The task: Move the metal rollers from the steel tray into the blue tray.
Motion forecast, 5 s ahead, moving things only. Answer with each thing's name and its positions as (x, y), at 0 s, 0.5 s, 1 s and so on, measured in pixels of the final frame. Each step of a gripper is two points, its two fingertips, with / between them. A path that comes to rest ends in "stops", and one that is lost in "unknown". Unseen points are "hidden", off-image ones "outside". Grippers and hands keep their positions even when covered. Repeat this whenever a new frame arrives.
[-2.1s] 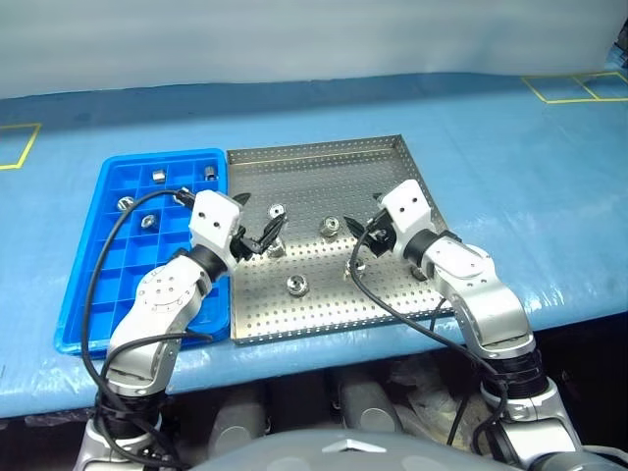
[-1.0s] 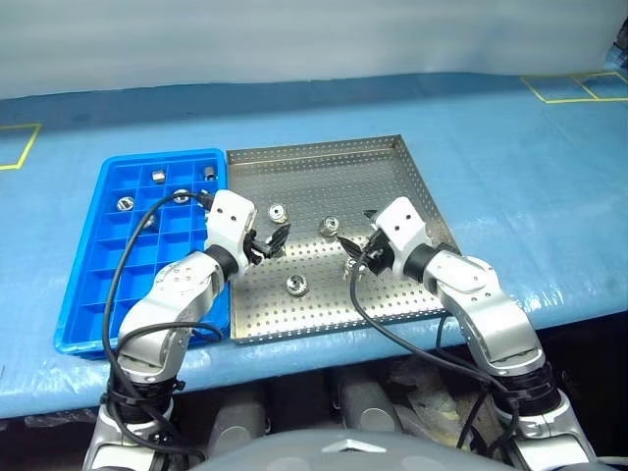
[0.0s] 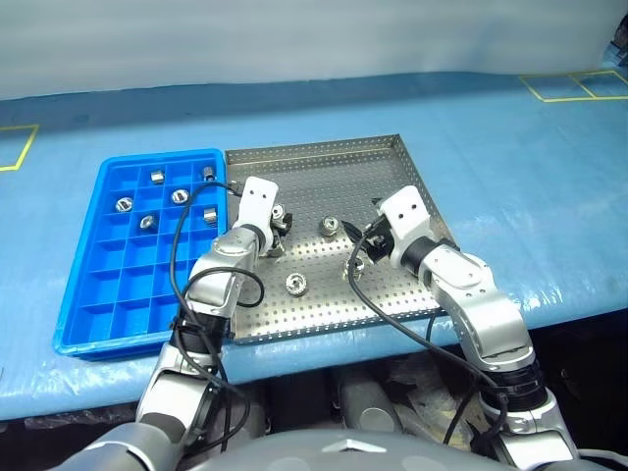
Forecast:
metal roller: (277, 213) (271, 205) (264, 195) (224, 189) (130, 230) (142, 271) (158, 270) hidden (133, 294) (129, 297) (129, 297)
metal roller: (276, 247) (276, 247) (276, 247) (278, 247) (287, 245) (294, 245) (292, 245) (287, 246) (270, 248) (267, 249) (265, 247)
metal roller: (296, 285) (296, 285) (295, 285) (296, 284) (305, 284) (311, 284) (309, 284) (305, 284) (290, 285) stops
metal roller: (329, 227) (328, 227) (327, 227) (329, 227) (341, 228) (350, 228) (346, 228) (339, 228) (321, 226) stops
metal roller: (354, 268) (354, 268) (353, 267) (354, 267) (363, 269) (370, 271) (368, 271) (362, 270) (346, 266) stops
left gripper: (263, 211)/(290, 215) (259, 203)/(284, 206) (253, 191)/(278, 192) (214, 183)/(240, 182) (119, 223)/(146, 221) (127, 261)/(158, 259) (147, 236)/(193, 237) (227, 203)/(274, 212) (253, 230)/(291, 239) (260, 235)/(295, 246) (257, 234)/(286, 242)
right gripper: (341, 221)/(373, 200) (341, 218)/(373, 198) (341, 215)/(374, 194) (337, 214)/(369, 193) (324, 216)/(353, 193) (321, 213)/(350, 190) (323, 218)/(352, 192) (335, 249)/(358, 217) (344, 263)/(366, 230) (340, 256)/(367, 225) (338, 250)/(365, 219)

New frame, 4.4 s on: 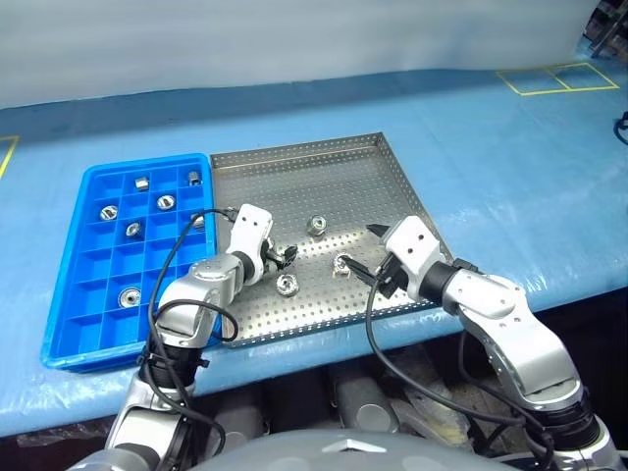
metal roller: (129, 297) (129, 297) (129, 297) (130, 296) (149, 282) (163, 272) hidden hidden (128, 297) (124, 301) (116, 309)
metal roller: (267, 249) (265, 248) (263, 246) (240, 214) hidden hidden hidden (121, 251) (97, 268) (93, 273) (84, 280)
metal roller: (286, 285) (286, 285) (286, 285) (287, 285) (302, 283) (313, 283) (309, 283) (304, 284) (286, 286) (283, 281) (271, 274)
metal roller: (316, 226) (316, 226) (316, 226) (317, 226) (334, 229) (347, 232) (342, 230) (338, 228) (316, 225) (310, 226) (303, 226)
metal roller: (342, 264) (342, 264) (342, 264) (343, 265) (360, 270) (372, 274) (367, 272) (361, 269) (342, 264) (338, 262) (331, 262)
left gripper: (261, 235)/(296, 246) (258, 235)/(288, 242) (255, 234)/(280, 239) (232, 203)/(256, 205) (145, 221)/(169, 219) (87, 221)/(110, 217) (164, 211)/(194, 213) (241, 200)/(278, 210) (280, 251)/(311, 272) (276, 264)/(300, 282) (265, 263)/(287, 278)
right gripper: (341, 257)/(367, 226) (338, 251)/(365, 221) (336, 246)/(364, 215) (333, 245)/(358, 215) (321, 247)/(344, 215) (310, 247)/(333, 216) (317, 245)/(341, 214) (323, 243)/(349, 212) (344, 241)/(374, 213) stops

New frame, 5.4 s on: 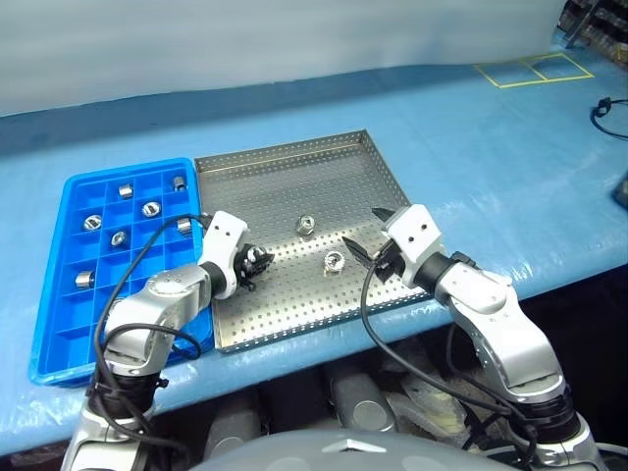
metal roller: (118, 307) hidden hidden hidden (162, 273) (155, 278) (148, 283) (151, 281) (149, 282) (158, 276) (171, 267)
metal roller: (85, 280) (85, 280) (106, 264) (127, 249) (137, 241) (128, 246) (122, 250) (124, 248) (122, 250) (133, 243) (147, 234)
metal roller: (255, 256) (173, 218) (145, 249) (117, 280) (108, 303) (106, 311) (104, 318) (107, 315) (105, 318) hidden hidden
metal roller: (305, 226) (306, 226) (322, 228) (339, 230) (346, 231) (341, 229) (337, 228) (339, 229) (341, 216) (262, 212) (228, 214)
metal roller: (334, 262) (335, 263) (348, 267) (362, 272) (368, 274) (363, 271) (359, 269) (361, 270) (360, 270) hidden hidden
left gripper: (248, 245)/(274, 257) (163, 210)/(189, 214) (135, 242)/(163, 244) (106, 274)/(136, 274) (111, 287)/(142, 290) (178, 250)/(212, 261) (237, 226)/(271, 243) (240, 234)/(274, 253) (239, 232)/(273, 252) (185, 240)/(225, 254) (166, 250)/(211, 262)
right gripper: (342, 236)/(372, 209) (338, 240)/(366, 212) (326, 243)/(352, 214) (314, 246)/(337, 216) (309, 245)/(332, 216) (318, 231)/(343, 209) (322, 218)/(348, 202) (325, 234)/(345, 218) (330, 221)/(348, 206) (243, 222)/(263, 200) (210, 227)/(229, 203)

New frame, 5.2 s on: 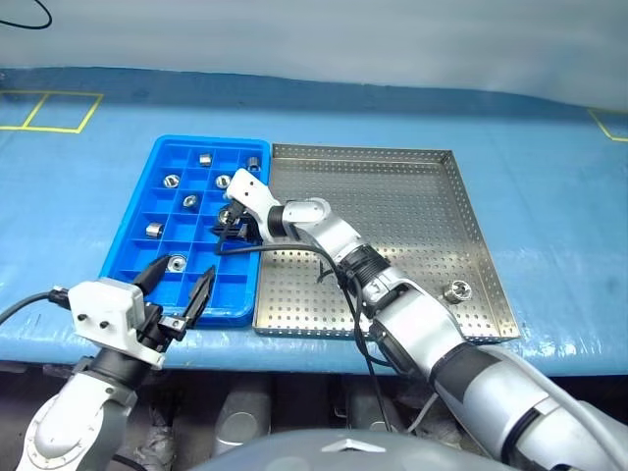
metal roller: (177, 263) (175, 264) (183, 258) (189, 255) (199, 251) (209, 246) (194, 253) (153, 278) (149, 281) (145, 284) (157, 276)
metal roller: (154, 230) (153, 230) (163, 225) (171, 222) (182, 216) (193, 211) (176, 219) (128, 245) (123, 248) (119, 251) (132, 243)
metal roller: hidden hidden (140, 286) (146, 281) (156, 275) (166, 268) (151, 279) (109, 313) (106, 316) (102, 320) hidden
metal roller: (227, 216) (234, 209) (231, 210) (230, 212) (230, 218) (238, 218) (243, 221) hidden hidden (184, 244) (196, 240)
metal roller: hidden hidden hidden hidden hidden hidden hidden (365, 273) (362, 269) (359, 265) (299, 253)
metal roller: (457, 291) (457, 292) (465, 298) (471, 303) (481, 310) (490, 317) (477, 308) (437, 280) (434, 276) (431, 272) (441, 279)
left gripper: (169, 255)/(214, 266) (182, 253)/(225, 265) (185, 268)/(228, 277) (189, 277)/(233, 283) (186, 286)/(232, 288) (186, 285)/(232, 287) (209, 250)/(252, 259) (234, 204)/(271, 221) (249, 204)/(284, 221) (263, 203)/(296, 221) (192, 216)/(232, 229)
right gripper: (211, 230)/(230, 206) (219, 222)/(238, 199) (216, 224)/(234, 200) (217, 225)/(234, 202) (216, 232)/(234, 208) (208, 222)/(227, 191) (210, 185)/(232, 152) (349, 221)/(375, 205) (348, 246)/(370, 230) (346, 271)/(366, 254) (284, 261)/(303, 240)

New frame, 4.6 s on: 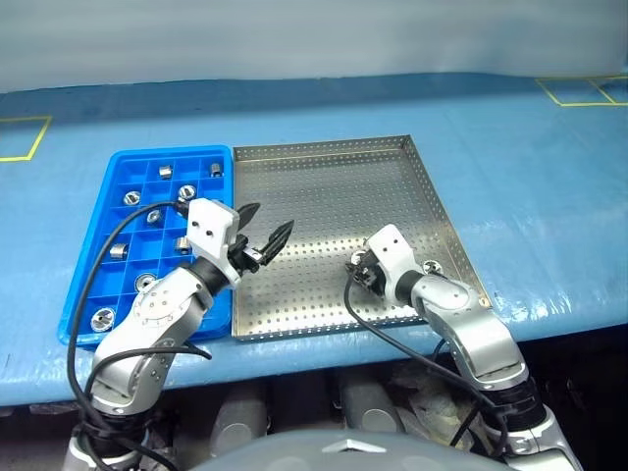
metal roller: (145, 284) (160, 274) (172, 265) (172, 263) (168, 265) (150, 279) (127, 297) (113, 309) (113, 309) (114, 309) hidden
metal roller: (119, 251) (136, 241) (149, 232) (149, 231) (145, 233) (124, 247) (97, 266) (80, 280) (80, 280) (83, 279) (98, 267)
metal roller: (102, 320) hidden hidden (129, 290) hidden (107, 314) (85, 338) (72, 354) (72, 354) (73, 354) hidden
metal roller: (184, 244) (199, 238) (211, 233) (210, 232) (210, 232) hidden (165, 254) (149, 263) (149, 263) (150, 263) hidden
metal roller: (359, 261) (283, 251) (224, 247) (228, 261) (226, 265) hidden hidden (177, 293) (177, 293) (178, 293) (182, 289)
metal roller: (431, 272) (444, 281) (454, 288) (451, 287) (451, 287) hidden (406, 264) (392, 257) (380, 251) (359, 235) (249, 239)
left gripper: (260, 203)/(293, 221) (175, 219)/(217, 231) (108, 233)/(157, 239) (115, 231)/(165, 237) (150, 222)/(196, 232) (262, 217)/(295, 237) (298, 231)/(325, 255) (311, 237)/(335, 262) (301, 238)/(327, 262) (266, 230)/(294, 251) (172, 223)/(207, 240)
right gripper: (346, 266)/(366, 249) (269, 259)/(287, 238) (209, 258)/(227, 234) (217, 267)/(235, 242) (244, 254)/(264, 225) (358, 235)/(382, 219) (383, 249)/(406, 233) (384, 260)/(404, 244) (371, 259)/(389, 242) (351, 244)/(368, 228) (244, 250)/(260, 232)

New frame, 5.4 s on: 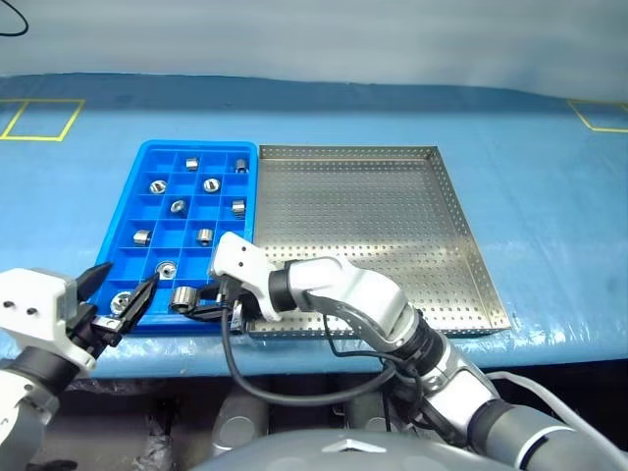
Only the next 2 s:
metal roller: (142, 237) (153, 229) (151, 231) (138, 239) (122, 250)
metal roller: (122, 302) (132, 291) (129, 293) (118, 305) (104, 319)
metal roller: (204, 236) (215, 231) hidden hidden (186, 244)
metal roller: (182, 298) (169, 284) (182, 275) hidden hidden
left gripper: (112, 263)/(158, 274) (120, 281)/(168, 287) (124, 269)/(171, 276) (183, 240)/(224, 253) (258, 204)/(289, 225)
right gripper: (182, 313)/(195, 290) (171, 298)/(182, 276) (180, 287)/(193, 268) (255, 255)/(273, 228) (348, 206)/(372, 191)

